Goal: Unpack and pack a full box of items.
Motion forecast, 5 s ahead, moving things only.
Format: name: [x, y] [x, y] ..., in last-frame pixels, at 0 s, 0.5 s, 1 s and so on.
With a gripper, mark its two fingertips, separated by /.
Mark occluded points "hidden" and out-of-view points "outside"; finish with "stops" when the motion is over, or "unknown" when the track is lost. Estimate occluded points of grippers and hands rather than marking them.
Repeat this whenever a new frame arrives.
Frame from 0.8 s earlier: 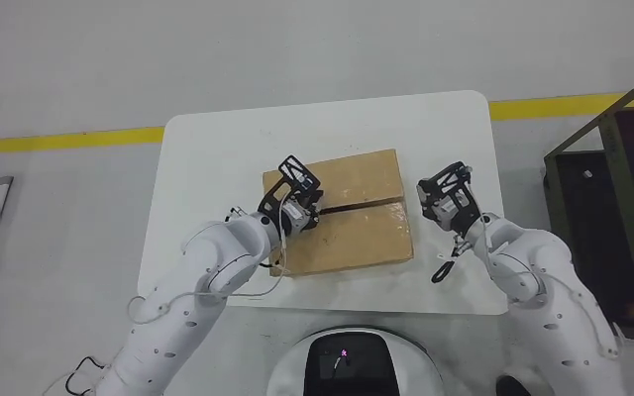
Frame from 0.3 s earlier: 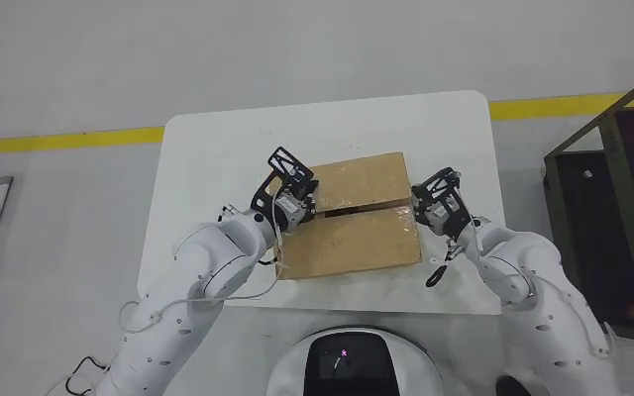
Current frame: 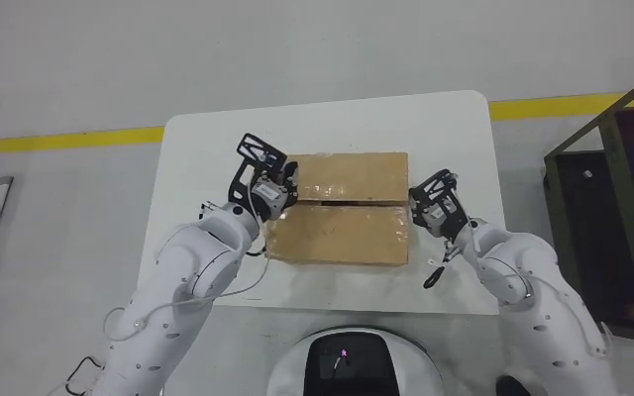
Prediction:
robot's left gripper: [299, 168]/[299, 168] [312, 187]/[313, 188] [328, 204]/[328, 205] [324, 202]/[354, 231] [267, 167]/[326, 200] [172, 185]/[235, 188] [153, 195]/[215, 193] stops
robot's right gripper: [405, 196]/[405, 196] [399, 197]/[400, 196] [400, 197]/[401, 196] [399, 196]/[400, 195] [423, 178]/[424, 177] [378, 176]/[379, 175] [379, 175]/[379, 175] [379, 175]/[379, 175] [378, 177]/[380, 174] [371, 185]/[387, 166] [364, 203]/[405, 155]

